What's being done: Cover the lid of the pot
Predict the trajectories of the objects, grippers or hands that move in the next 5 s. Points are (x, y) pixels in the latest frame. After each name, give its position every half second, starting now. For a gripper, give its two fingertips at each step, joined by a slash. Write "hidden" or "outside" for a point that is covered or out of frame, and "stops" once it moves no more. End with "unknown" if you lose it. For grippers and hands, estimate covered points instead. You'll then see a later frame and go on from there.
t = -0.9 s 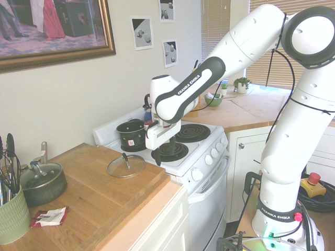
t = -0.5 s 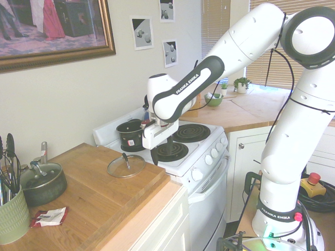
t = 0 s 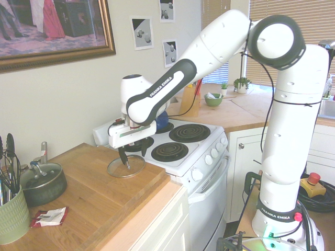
glass pot lid: (126, 166) (126, 166) (126, 166) (126, 166) (124, 166) (123, 166) (123, 160) (125, 146) (127, 131) (128, 124) (127, 123)
robot gripper: (125, 165)/(143, 156) (110, 162)/(131, 156) (110, 164)/(131, 159) (114, 164)/(129, 161) (118, 163)/(126, 161) (119, 162)/(123, 161) (119, 155)/(123, 155) (121, 141)/(125, 141) (123, 127)/(127, 127) (124, 120)/(127, 120) (123, 119)/(126, 119)

